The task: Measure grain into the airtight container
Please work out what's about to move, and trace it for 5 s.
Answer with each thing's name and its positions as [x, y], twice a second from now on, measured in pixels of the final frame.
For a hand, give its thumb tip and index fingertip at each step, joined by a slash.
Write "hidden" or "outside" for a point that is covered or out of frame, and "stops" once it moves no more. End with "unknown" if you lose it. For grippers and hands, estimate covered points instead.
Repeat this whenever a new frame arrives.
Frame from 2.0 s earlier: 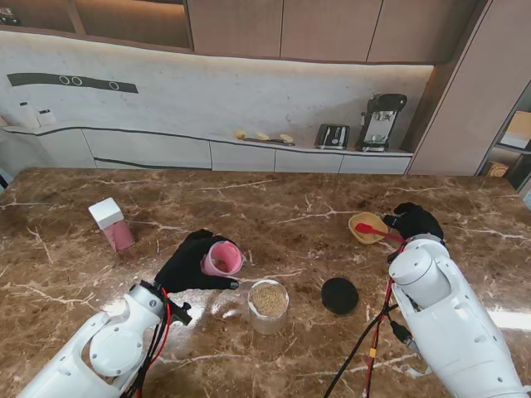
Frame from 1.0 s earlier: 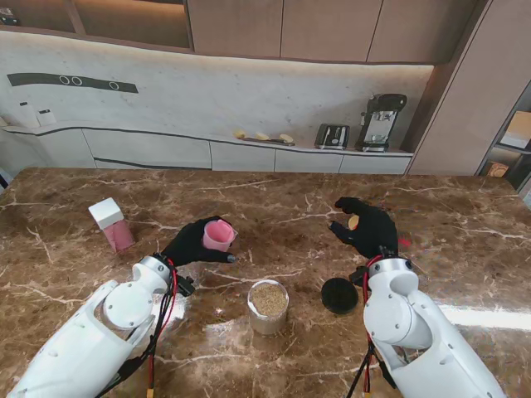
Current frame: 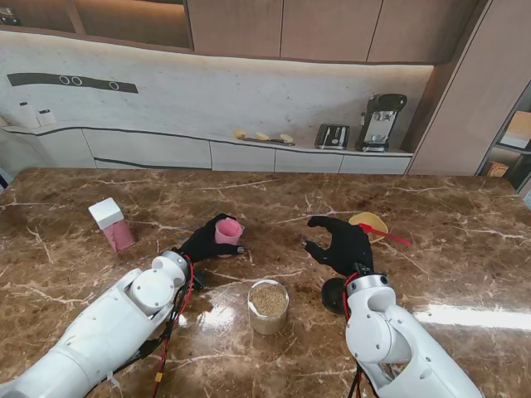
small pink measuring cup: [227, 235] [226, 237] [222, 236] [218, 236] [214, 237] stops
left black-gloved robot hand: [242, 250]/[236, 220] [238, 252]/[232, 222] [233, 250]/[226, 221] [227, 251]/[220, 221] [220, 252]/[217, 219] [218, 252]/[216, 217] [208, 250]/[205, 211] [194, 244]/[193, 203] [185, 245]/[190, 201] [149, 220]/[150, 179] [118, 222]/[113, 179]
right black-gloved robot hand: [303, 242]/[308, 223] [301, 244]/[306, 224] [301, 244]/[306, 224] [302, 244]/[307, 223] [302, 245]/[306, 224] [303, 245]/[307, 224] [305, 246]/[310, 224] [311, 246]/[316, 223] [310, 250]/[316, 224] stops

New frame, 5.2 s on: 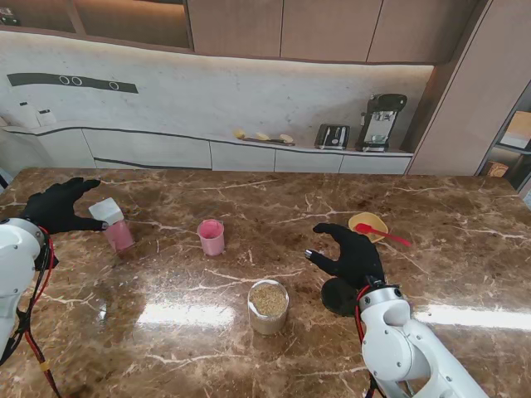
clear square bottle with pink lining: [116, 231] [116, 231] [117, 230] [113, 233] [114, 234] [109, 240] [122, 217] [180, 208] [229, 221] [253, 238] [273, 251]
white square bottle cap: [106, 213] [106, 213] [109, 211] [99, 217] [104, 216] [100, 220] [109, 195] [167, 184] [221, 194] [251, 210] [275, 222]
left black-gloved robot hand: [107, 226]/[100, 182] [114, 236]/[115, 197] [120, 234]/[124, 197] [116, 238]/[121, 208] [116, 235]/[124, 213] [112, 240]/[117, 219] [122, 219]/[128, 196] [176, 211]/[188, 187] [227, 224]/[242, 200] [255, 240]/[273, 215] [277, 253]/[297, 228]
right black-gloved robot hand: [306, 253]/[314, 229] [309, 254]/[316, 231] [311, 253]/[320, 231] [312, 253]/[321, 231] [313, 253]/[322, 230] [314, 253]/[324, 230] [314, 249]/[323, 222] [300, 257]/[313, 213] [281, 266]/[299, 216] [268, 269]/[289, 228] [257, 271]/[280, 238]

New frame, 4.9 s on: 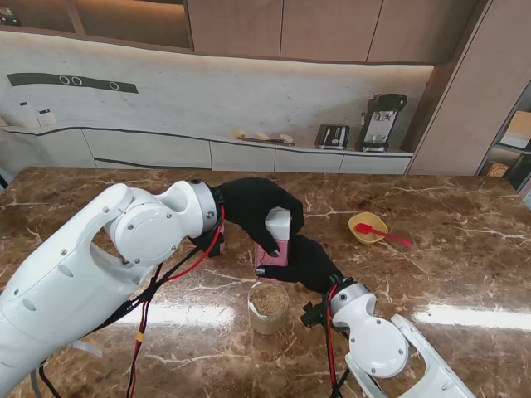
white square bottle cap: [275, 222] [275, 221] [274, 221] [271, 221] [269, 221] [268, 221] stops
left black-gloved robot hand: [277, 253]/[297, 228] [278, 252]/[297, 227] [279, 249]/[302, 222] [277, 242]/[308, 209] [269, 227]/[295, 198] [272, 213]/[292, 190] [242, 220]/[288, 202] [253, 229]/[285, 210] [270, 215]/[283, 200] [247, 205]/[293, 184] [251, 229]/[291, 207]

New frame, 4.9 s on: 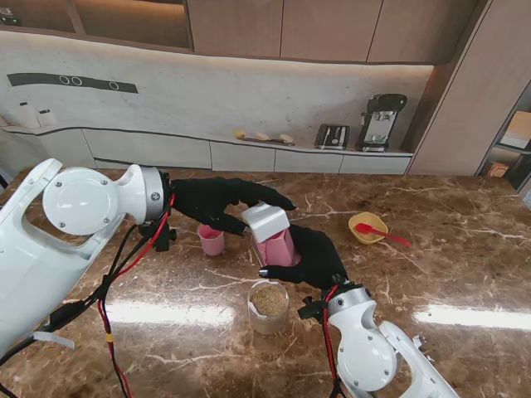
white square bottle cap: [265, 221] [261, 221] [262, 221] [263, 221] [261, 225] [261, 222] [262, 218] [259, 216] [253, 214] [233, 197] [166, 187]
left black-gloved robot hand: [247, 230]/[295, 208] [267, 227]/[273, 201] [268, 214]/[291, 191] [239, 207]/[287, 184] [238, 231]/[290, 213] [254, 238]/[290, 216] [269, 244]/[289, 218] [276, 240]/[287, 216] [278, 231]/[283, 212] [260, 212]/[263, 193] [192, 201]/[193, 178]

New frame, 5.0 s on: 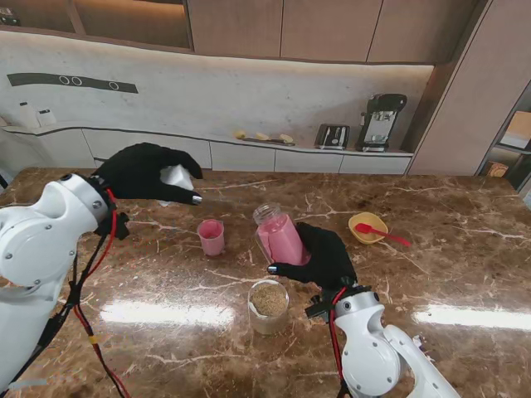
clear square bottle with pink lining: [280, 238] [278, 235] [274, 236] [274, 236] [275, 236] [275, 236] [275, 236] [275, 236] [278, 236] [286, 231] [296, 222]
white square bottle cap: [174, 185] [104, 204] [114, 238] [120, 250] [126, 262] [127, 264] [126, 263] [123, 263] stops
left black-gloved robot hand: [200, 200]/[201, 177] [132, 217]/[126, 195] [137, 249]/[131, 232] [143, 261]/[137, 244] [149, 273]/[143, 257] [153, 269]/[147, 257] [153, 266]/[148, 256] [158, 260]/[154, 242] [165, 251]/[162, 226] [172, 242]/[169, 217] [177, 239]/[174, 215]
right black-gloved robot hand: [269, 269]/[287, 226] [268, 266]/[286, 223] [265, 266]/[282, 224] [265, 267]/[282, 224] [265, 267]/[282, 225] [265, 267]/[282, 225] [265, 267]/[282, 225] [265, 267]/[283, 225] [267, 266]/[285, 224] [273, 260]/[292, 220] [282, 250]/[303, 212]

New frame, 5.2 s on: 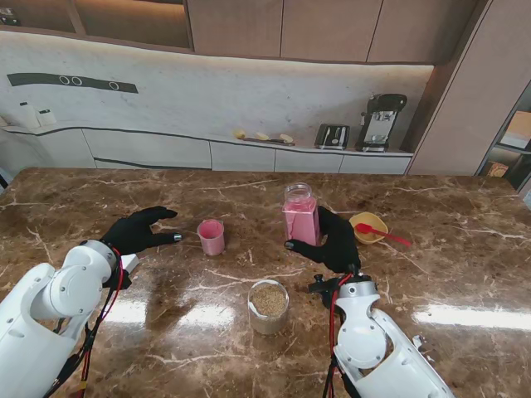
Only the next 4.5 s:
clear square bottle with pink lining: [301, 218] [308, 215] [313, 214] stops
left black-gloved robot hand: [180, 237]/[177, 214] [177, 247]/[177, 212] [181, 264]/[184, 223] [189, 278]/[194, 236] [197, 283]/[204, 242] [202, 273]/[206, 235] [202, 266]/[206, 225] [206, 258]/[211, 217] [212, 254]/[215, 215] [220, 248]/[224, 214]
right black-gloved robot hand: [286, 245]/[309, 209] [292, 242]/[315, 206] [297, 240]/[321, 206] stops

